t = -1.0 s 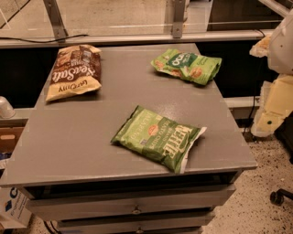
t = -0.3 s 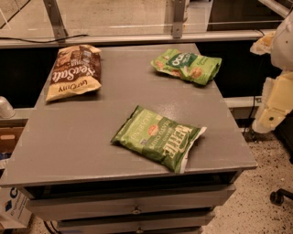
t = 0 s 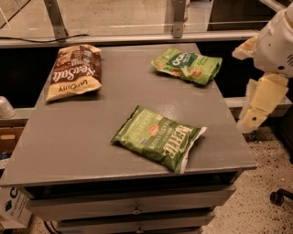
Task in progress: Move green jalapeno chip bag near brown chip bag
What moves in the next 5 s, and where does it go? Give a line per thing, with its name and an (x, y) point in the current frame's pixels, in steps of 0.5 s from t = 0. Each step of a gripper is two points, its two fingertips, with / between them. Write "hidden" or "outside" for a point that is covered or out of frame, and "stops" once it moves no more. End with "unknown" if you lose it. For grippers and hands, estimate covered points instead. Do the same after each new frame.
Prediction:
green jalapeno chip bag: (158, 138) (158, 138) (158, 138) (158, 138) (158, 138) (156, 137) (156, 130) (157, 117) (154, 96) (146, 85) (137, 75)
robot gripper: (242, 129)/(234, 55) (213, 138)/(205, 68) (192, 152)/(186, 84) (177, 163)/(174, 97) (168, 163)/(167, 102) (161, 154)/(161, 114) (162, 139)/(163, 116) (165, 120)/(168, 106) (163, 97)/(167, 84) (154, 87)/(158, 75) (146, 77)/(150, 66)

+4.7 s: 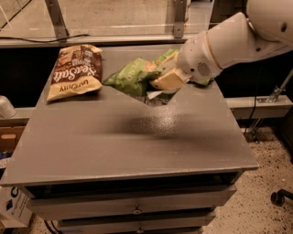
green jalapeno chip bag: (143, 82) (135, 72) (130, 67) (127, 65) (112, 66) (95, 68) (84, 69) (99, 74) (109, 83) (114, 91) (114, 91)
brown sea salt chip bag: (75, 72) (75, 72) (75, 72) (75, 72) (75, 72) (72, 72) (69, 71) stops
robot gripper: (152, 84)/(156, 72) (143, 73)/(147, 62) (138, 69)/(143, 58) (135, 66)/(139, 56) (118, 67)/(122, 58) (101, 69)/(105, 59) (90, 69)/(95, 60) (103, 74)/(107, 64) (112, 80)/(117, 67) (114, 92)/(124, 64) (110, 103)/(127, 50)

